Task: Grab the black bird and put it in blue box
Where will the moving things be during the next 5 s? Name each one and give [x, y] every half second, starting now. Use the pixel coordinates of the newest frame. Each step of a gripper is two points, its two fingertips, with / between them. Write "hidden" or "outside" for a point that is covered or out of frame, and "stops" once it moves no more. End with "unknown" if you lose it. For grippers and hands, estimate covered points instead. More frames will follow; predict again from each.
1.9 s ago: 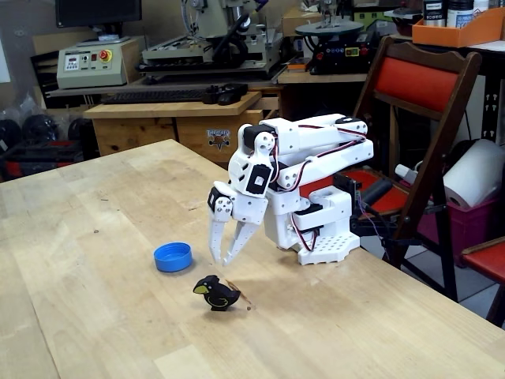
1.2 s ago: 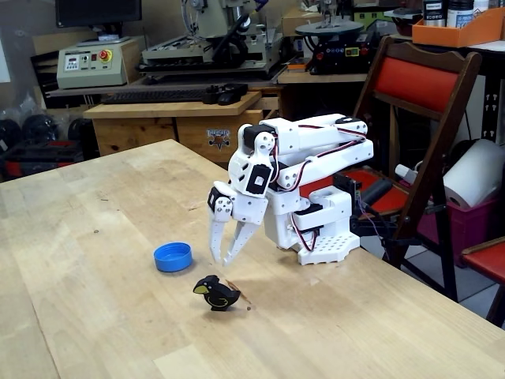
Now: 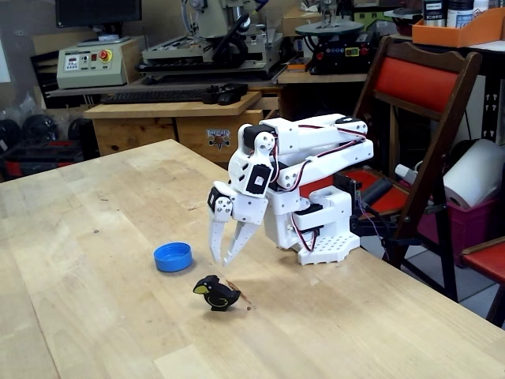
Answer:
white robot gripper: [217, 262]/[224, 265] [187, 217]/[192, 222] [169, 193]/[175, 199] [148, 183]/[155, 188] [200, 216]/[207, 218] [210, 219]/[217, 220] [176, 214]/[218, 220] [187, 218]/[233, 221] [196, 224]/[245, 225] [195, 241]/[243, 243] [200, 247]/[241, 247]

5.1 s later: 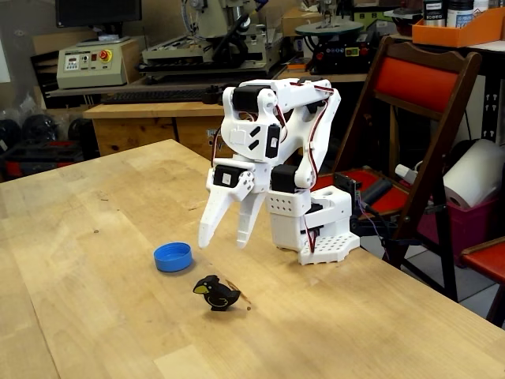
white robot gripper: [202, 247]/[241, 247] [191, 256]/[232, 251] [199, 265]/[239, 249] [207, 275]/[246, 252] [204, 284]/[243, 258] [196, 286]/[238, 263] [197, 290]/[238, 267] [202, 306]/[241, 277] [204, 310]/[243, 278] [209, 308]/[247, 273] [213, 313]/[250, 278]

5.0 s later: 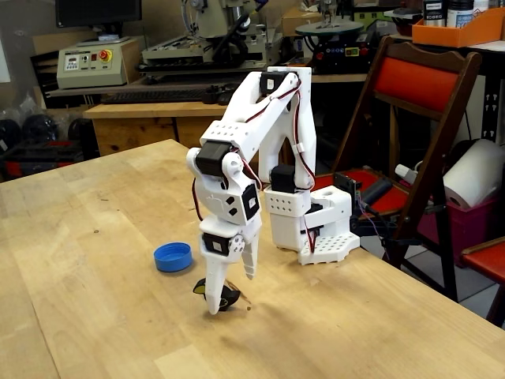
black toy bird: [217, 294] [217, 294] [217, 294] [217, 294] [218, 293] [221, 291] [224, 289] [220, 284] [188, 267] [156, 250] [151, 233]
white robot gripper: [213, 313]/[250, 278] [185, 311]/[231, 285] [186, 311]/[231, 285] [187, 311]/[231, 285] [190, 310]/[231, 285] [201, 304]/[231, 285] [212, 299]/[231, 284] [214, 291]/[225, 281] [182, 273]/[194, 267] [149, 255]/[163, 253] [144, 236]/[159, 236]

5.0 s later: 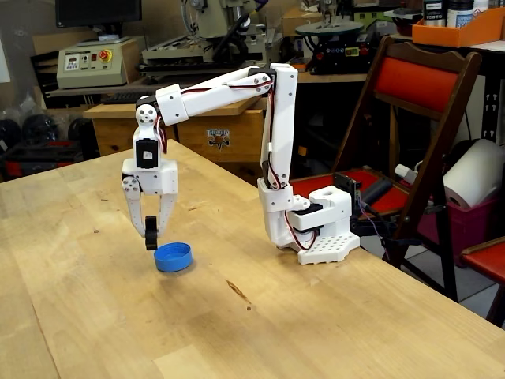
black toy bird: [151, 233] [151, 228] [160, 230] [170, 231] [168, 234] [166, 234] [166, 234] [168, 241] [170, 249] [171, 253] [171, 253]
white robot gripper: [144, 236]/[159, 236] [144, 232]/[158, 232] [153, 233]/[168, 233] [163, 235]/[177, 235] [161, 237]/[175, 238] [159, 237]/[173, 238] [159, 237]/[173, 238] [147, 236]/[173, 238] [135, 235]/[173, 238] [127, 235]/[172, 238] [119, 226]/[166, 230]

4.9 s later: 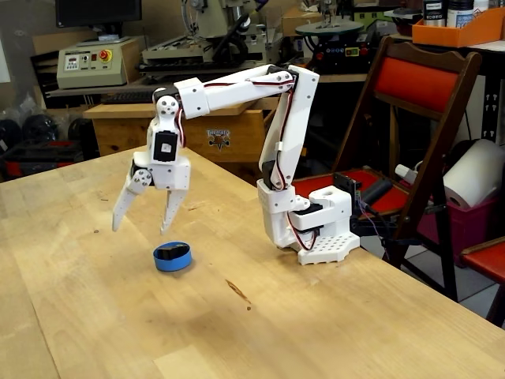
white robot gripper: [114, 231]/[162, 234] [138, 210]/[183, 217] [161, 211]/[196, 218] [183, 226]/[204, 231] [205, 242]/[212, 244] [213, 254]/[220, 256] [221, 267]/[228, 268] stops

